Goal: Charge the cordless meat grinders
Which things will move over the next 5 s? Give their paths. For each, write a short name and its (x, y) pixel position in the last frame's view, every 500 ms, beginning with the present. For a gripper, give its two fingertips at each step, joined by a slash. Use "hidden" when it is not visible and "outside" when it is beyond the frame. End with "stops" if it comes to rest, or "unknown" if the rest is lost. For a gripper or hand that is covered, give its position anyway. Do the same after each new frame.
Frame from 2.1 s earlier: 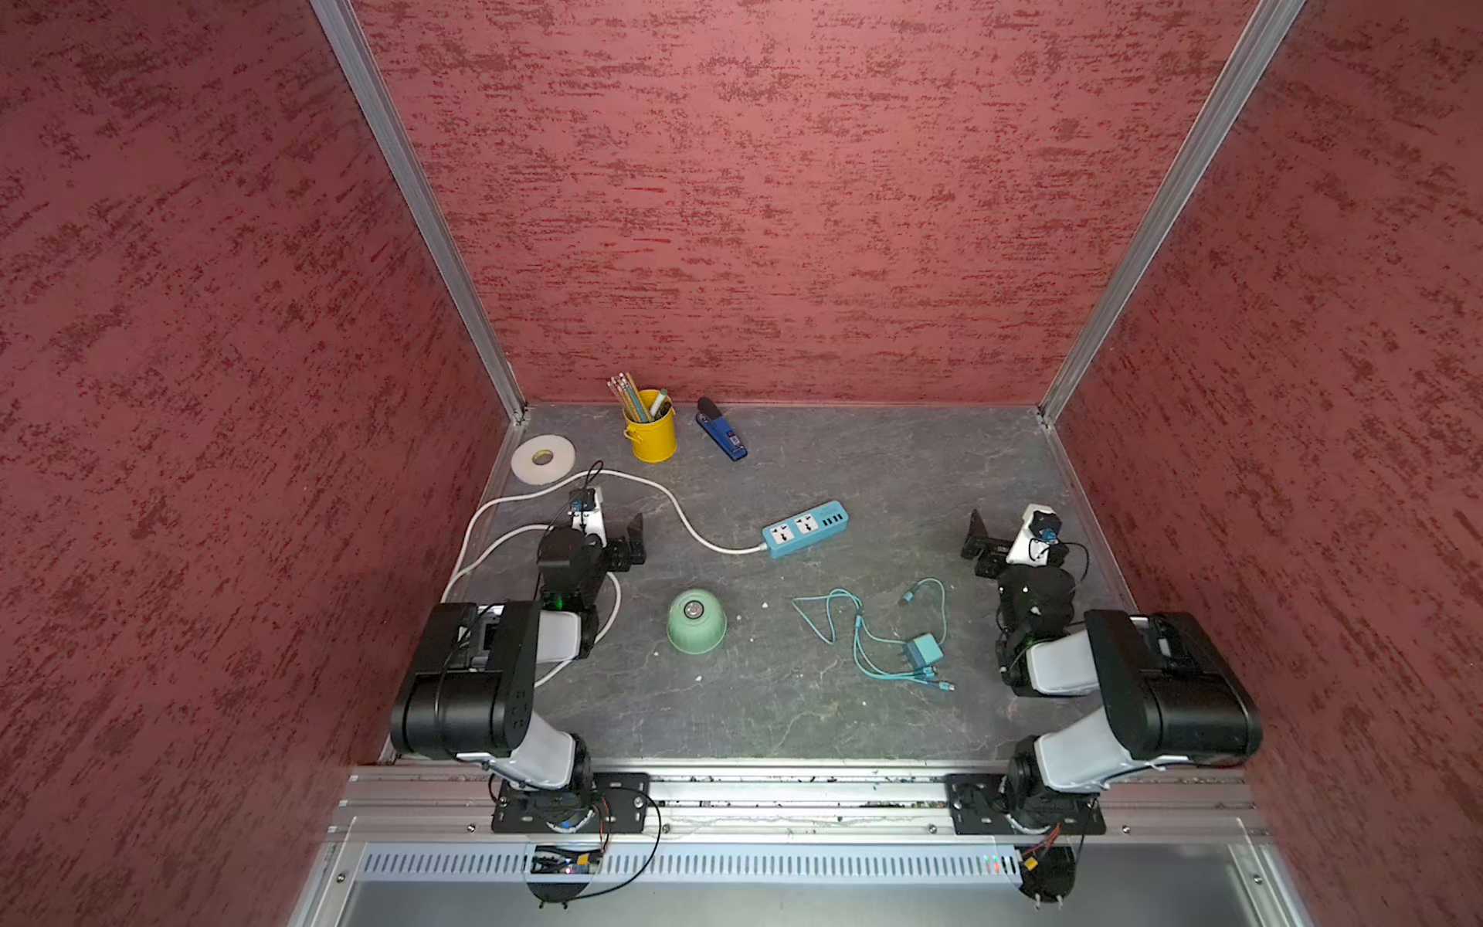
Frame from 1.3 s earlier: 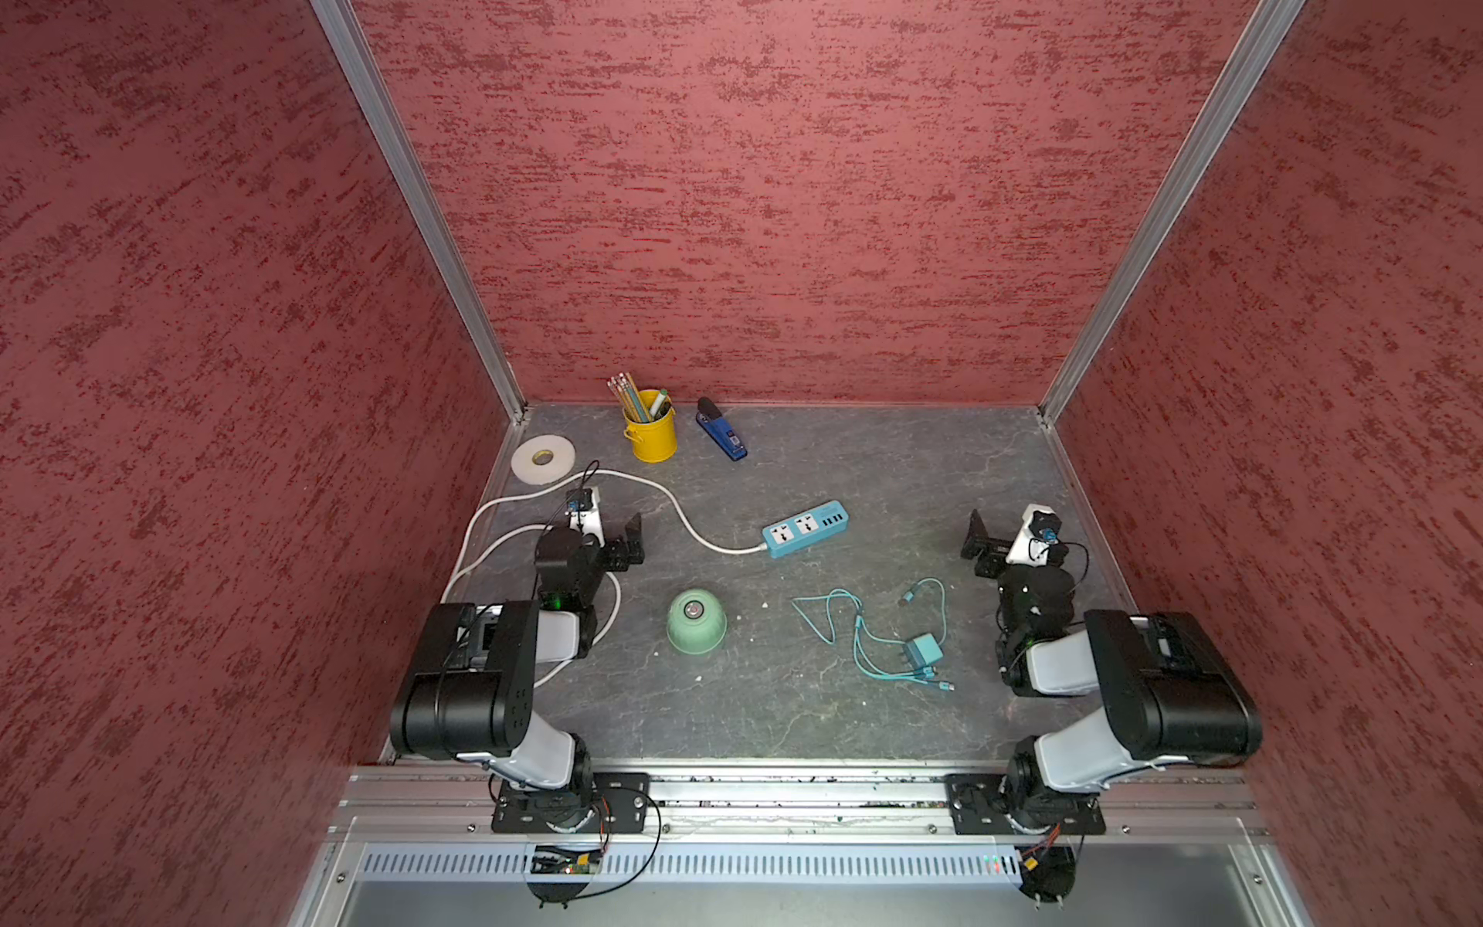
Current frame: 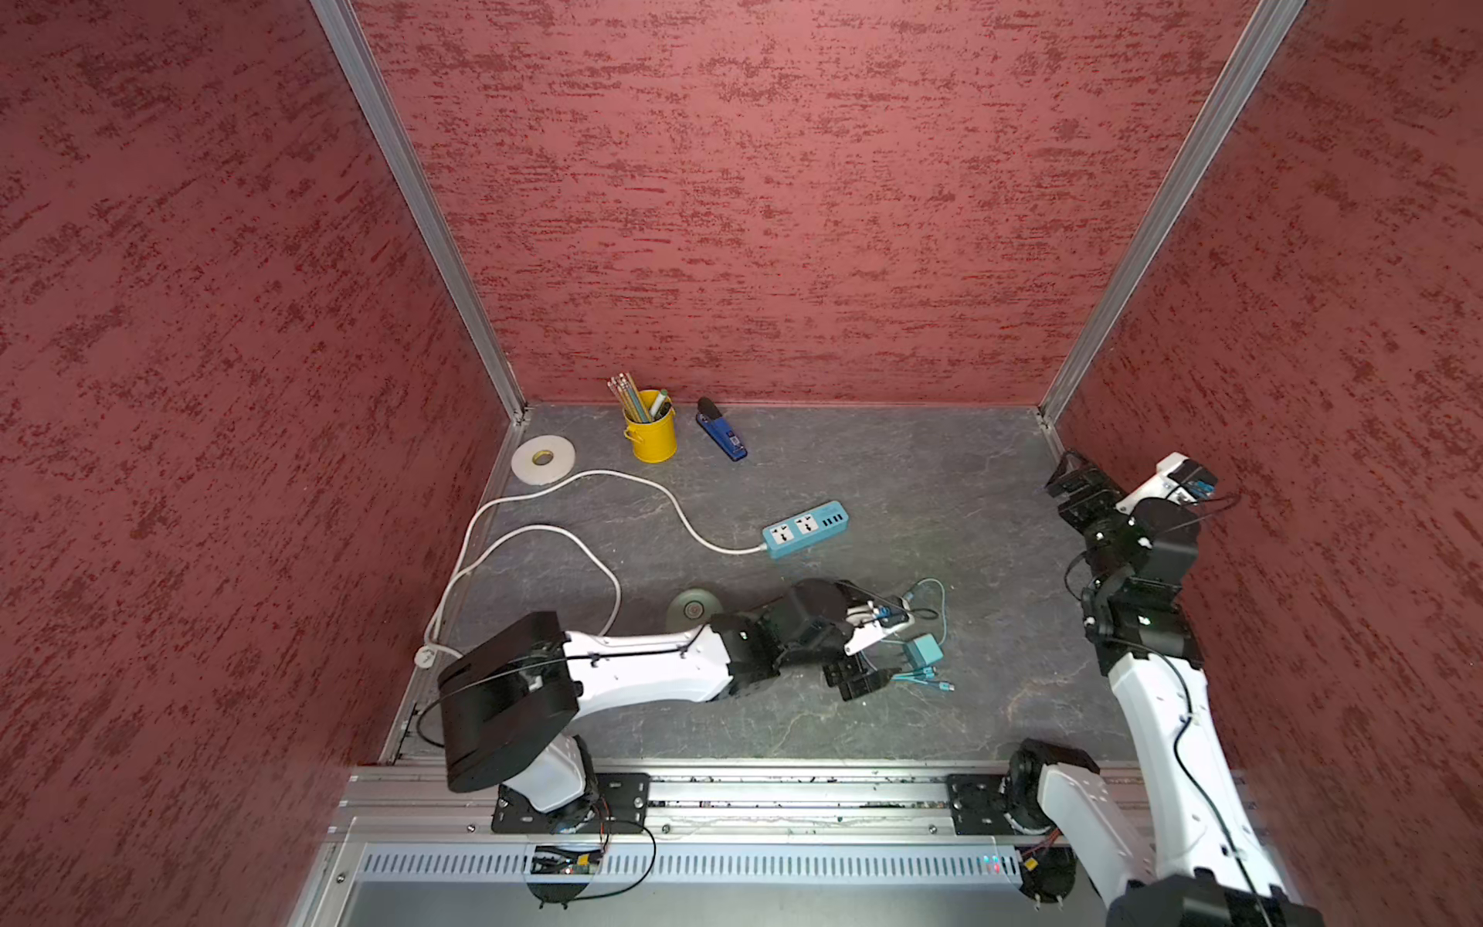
teal USB charger block: (925, 651) (925, 651) (926, 651) (928, 650) (934, 646) (932, 637) (920, 603) (908, 568) (903, 568) (897, 568) (891, 560)
robot's left gripper: (874, 603)/(898, 668) (924, 635)/(944, 695) (910, 630)/(930, 676) (911, 635)/(925, 666) (915, 637)/(926, 663) (913, 637)/(924, 661) (904, 615)/(917, 639) (894, 568)/(909, 591) (886, 559)/(901, 581) stops
robot's right gripper: (1071, 451)/(1118, 490) (1088, 443)/(1137, 482) (1086, 444)/(1135, 482) (1081, 444)/(1131, 482) (1078, 444)/(1128, 482) (1073, 446)/(1122, 482) (981, 496)/(1012, 525) (931, 530)/(950, 549) (906, 541)/(923, 553) (893, 549)/(904, 555) (891, 555)/(894, 558)

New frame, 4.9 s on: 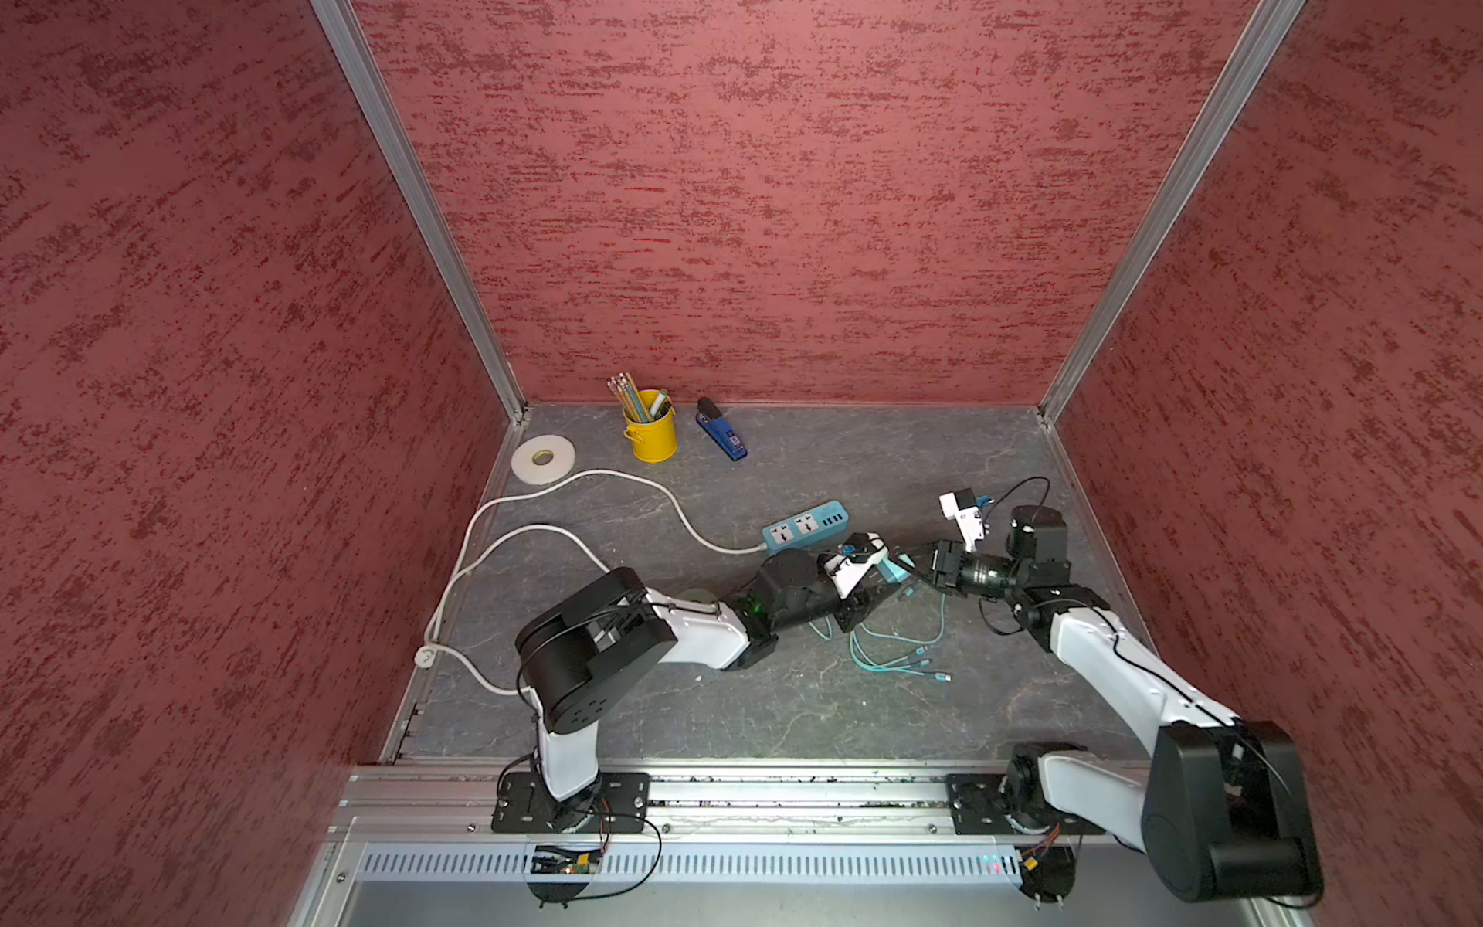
teal USB charger block: (892, 568) (888, 527) (847, 488) (816, 482) (810, 499) (806, 511) (804, 521) (807, 535) stops
robot's left gripper: (884, 562)/(898, 584) (842, 546)/(881, 594) (709, 479)/(765, 492) (672, 498)/(727, 502) (666, 497)/(721, 499) stops
robot's right gripper: (890, 555)/(895, 558) (892, 520)/(897, 521) (841, 479)/(846, 470) (812, 489)/(811, 478) (805, 509)/(803, 499) (802, 514)/(800, 504) (803, 521)/(800, 511) (804, 538)/(801, 528) (805, 538)/(803, 528) (804, 539)/(797, 494) (870, 547)/(881, 506)

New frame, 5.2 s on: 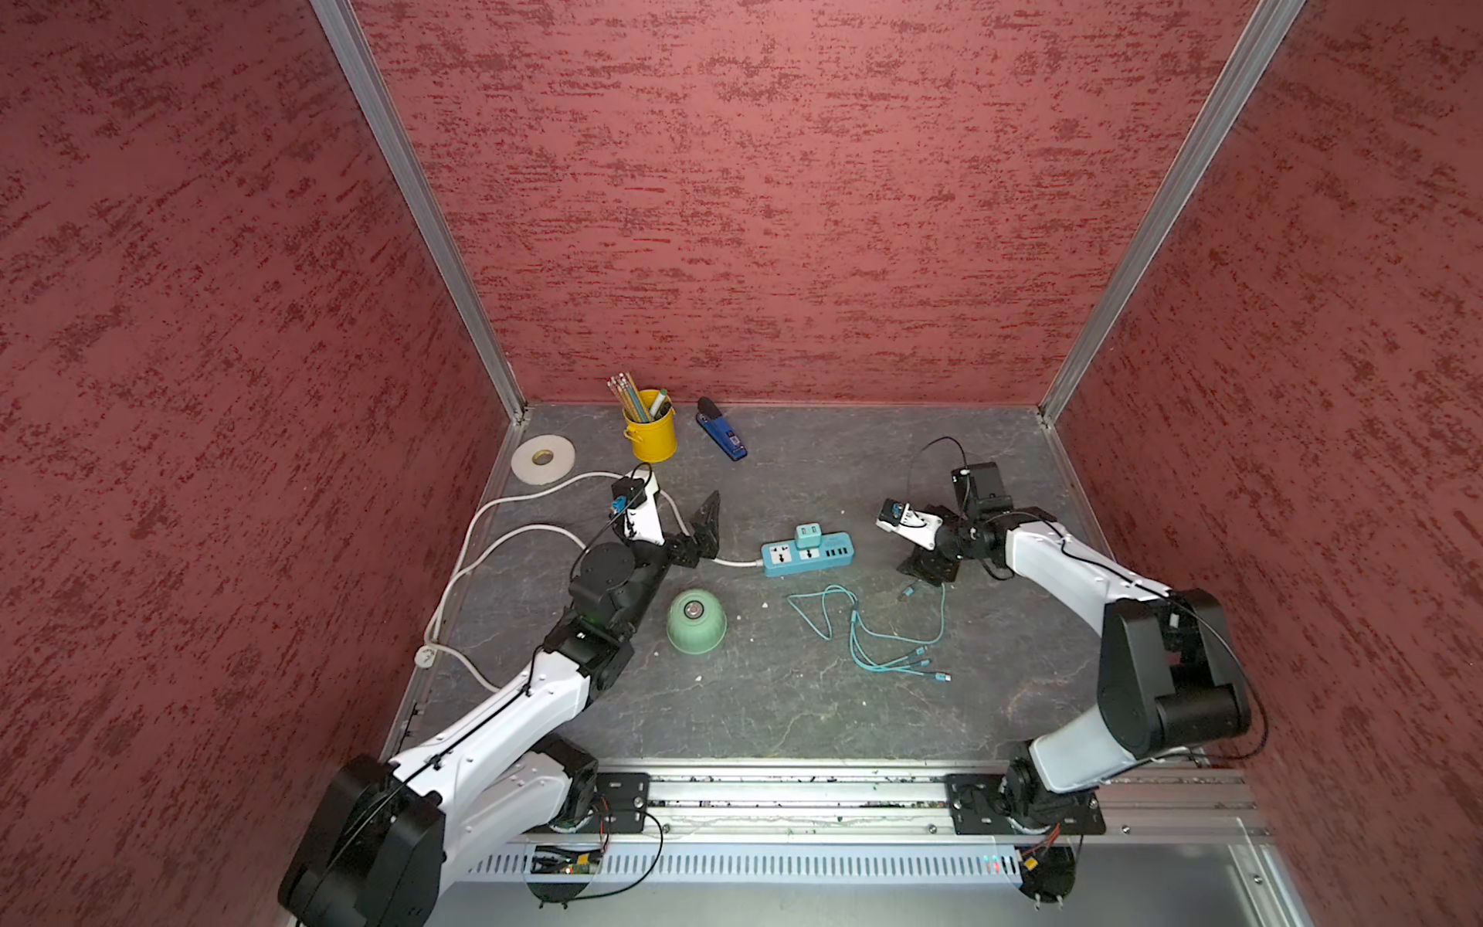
teal multi-head charging cable: (874, 630) (874, 630) (874, 630) (874, 630) (872, 629) (870, 620) (867, 608) (862, 607) (858, 610) (855, 607) (849, 602)
robot's left gripper: (660, 486)/(717, 494) (663, 486)/(719, 495) (665, 487)/(721, 496) (665, 486)/(720, 496) (664, 485)/(720, 495) (683, 475)/(733, 480) (778, 537)/(804, 510) (812, 531)/(822, 510) (814, 519)/(818, 513) (805, 508)/(806, 507) (809, 504)/(810, 503)
robot's right gripper: (901, 566)/(912, 530) (917, 579)/(926, 549) (929, 592)/(937, 570) (927, 589)/(933, 575) (926, 585)/(928, 581) (922, 548)/(922, 548) (885, 513)/(886, 513) (857, 515)/(857, 514) (843, 516)/(843, 515) (831, 523)/(851, 485) (829, 479)/(842, 466)

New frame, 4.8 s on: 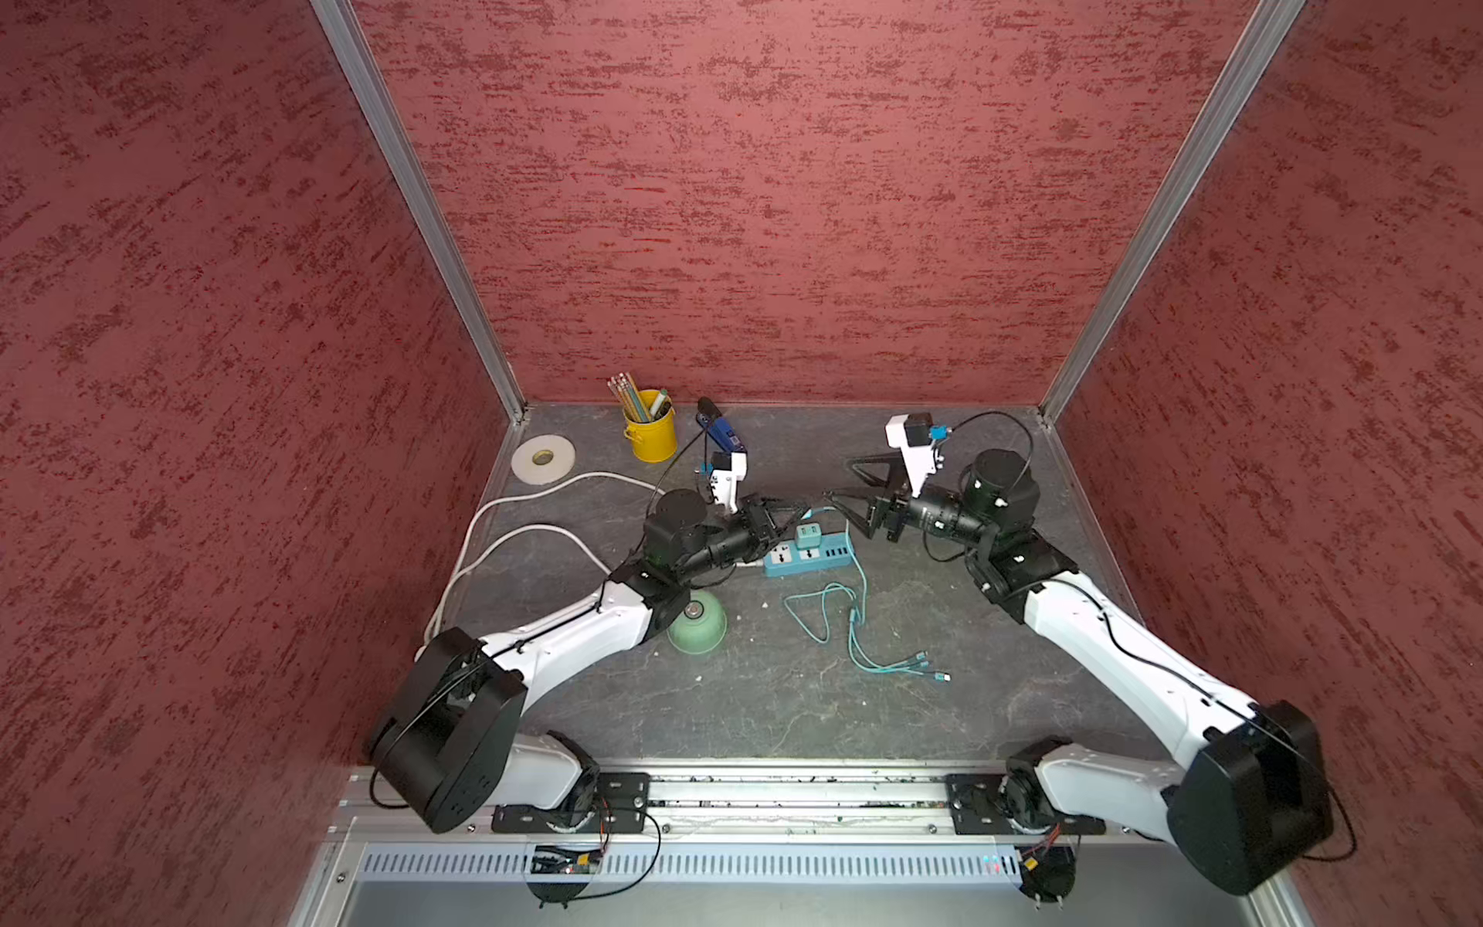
robot's left gripper: (806, 506)/(807, 505) (812, 501)/(812, 499) (813, 495)/(813, 495) (816, 495)/(816, 494) (768, 502)/(780, 488) (708, 510)/(727, 493) (698, 515)/(718, 498) stops
robot's right gripper: (827, 489)/(846, 462) (825, 491)/(830, 488) (824, 494)/(823, 494) (821, 497)/(821, 497) (814, 476)/(814, 476) (824, 482)/(825, 482) (824, 504)/(824, 504) (823, 512)/(823, 512) stops

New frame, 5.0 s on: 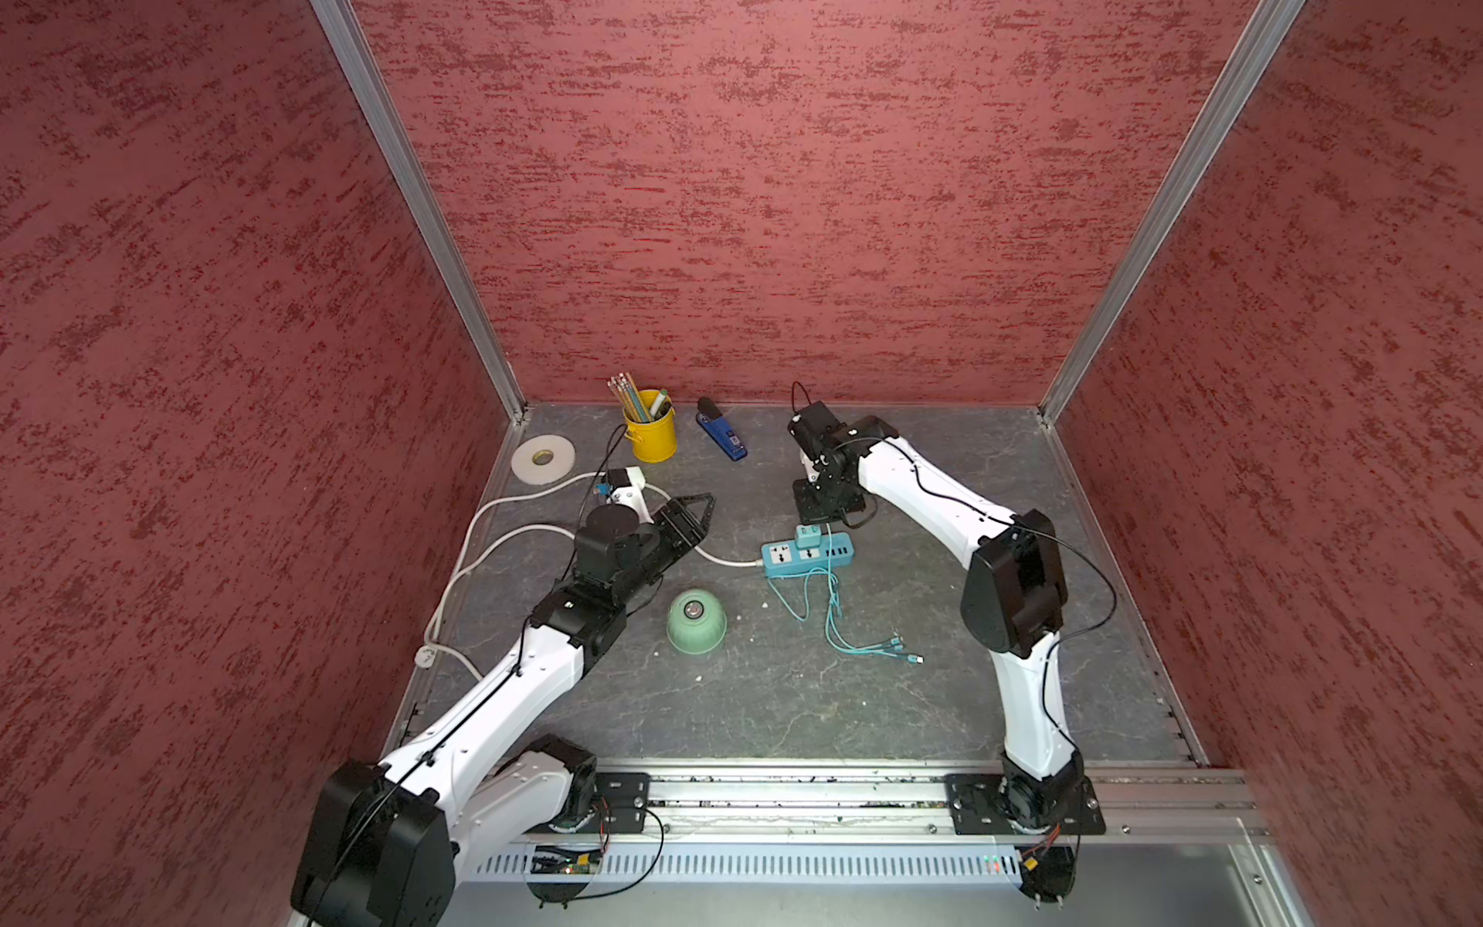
robot's left gripper: (694, 514)/(712, 498) (694, 514)/(713, 498) (705, 500)/(730, 499) (863, 594)/(878, 634) (876, 636)/(883, 674) (866, 636)/(872, 664) (872, 643)/(874, 653) (871, 642)/(872, 644) (873, 597)/(874, 598) (876, 572)/(877, 573) (869, 537)/(870, 537)
robot's right gripper: (818, 517)/(818, 517) (791, 501)/(831, 493) (857, 499)/(907, 499) (963, 510)/(999, 536) (991, 489)/(1028, 515) (991, 492)/(1029, 516) (991, 493)/(1029, 517) (977, 504)/(1013, 526) (948, 530)/(980, 552) (920, 551)/(947, 570) (902, 523)/(935, 505)

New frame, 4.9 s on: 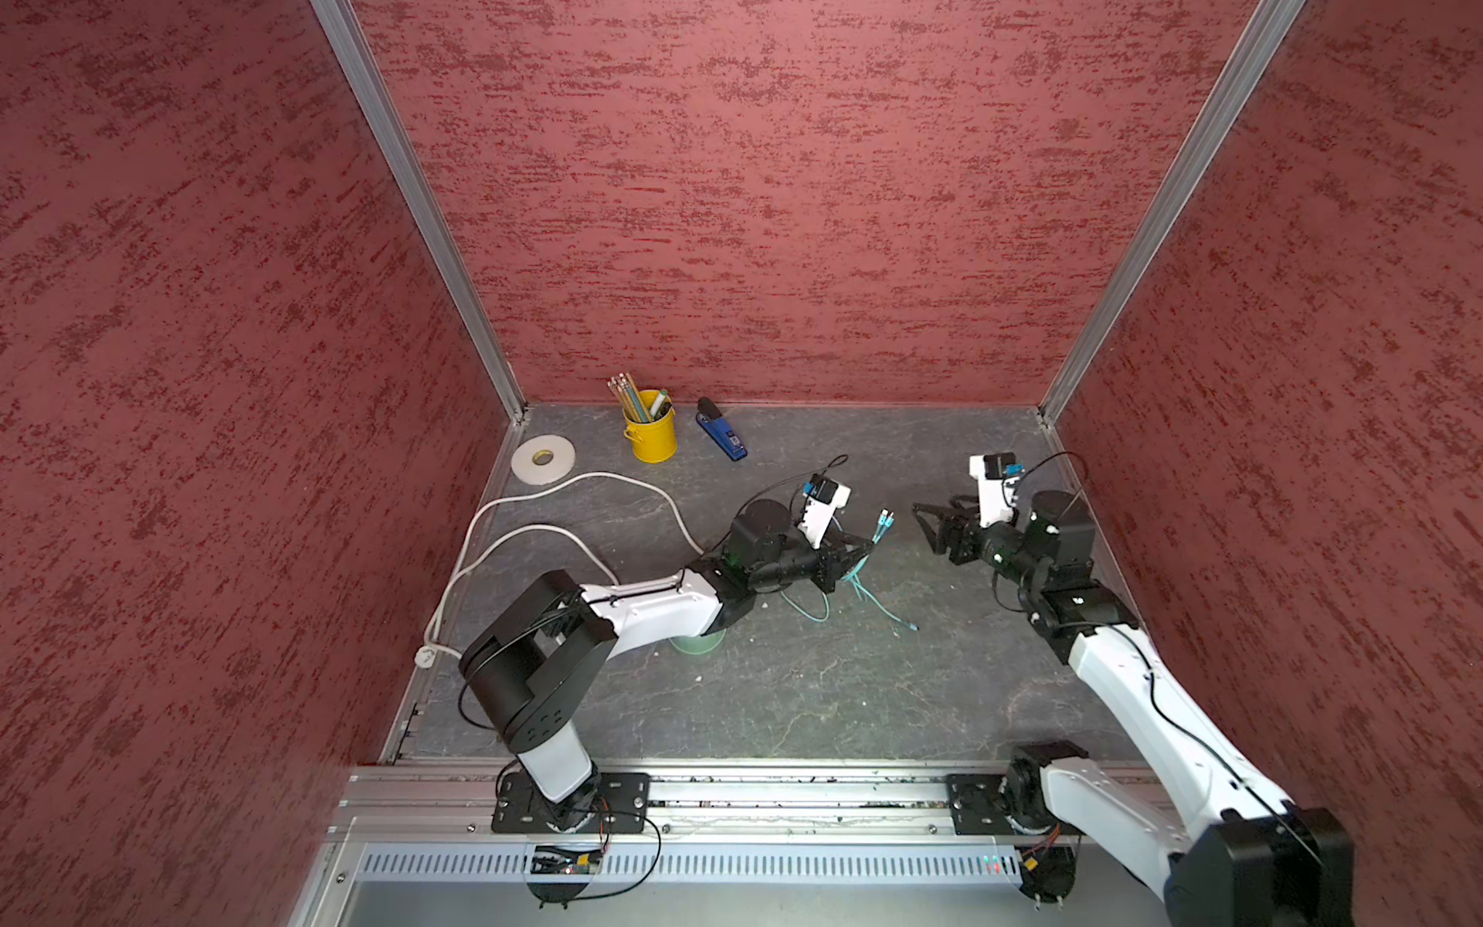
teal multi-head charging cable: (843, 575) (836, 560) (834, 555) (832, 552) (836, 570) (846, 557) (853, 538) (856, 533) (856, 529) (855, 530) (853, 542)
robot's left gripper: (872, 545)/(872, 546) (862, 525)/(863, 525) (859, 523)/(860, 523) (857, 515)/(858, 516) (838, 511)/(856, 517) (828, 528)/(849, 553) (836, 545)/(848, 575) (852, 565)/(874, 593) (859, 548)/(877, 564) (852, 540)/(867, 553) (859, 540)/(861, 542)
robot's right gripper: (914, 507)/(947, 497) (875, 558)/(899, 530) (877, 586)/(892, 556) (865, 590)/(872, 571) (870, 578)/(870, 578) (888, 541)/(888, 541) (877, 544)/(877, 544) (865, 511)/(865, 512) stops

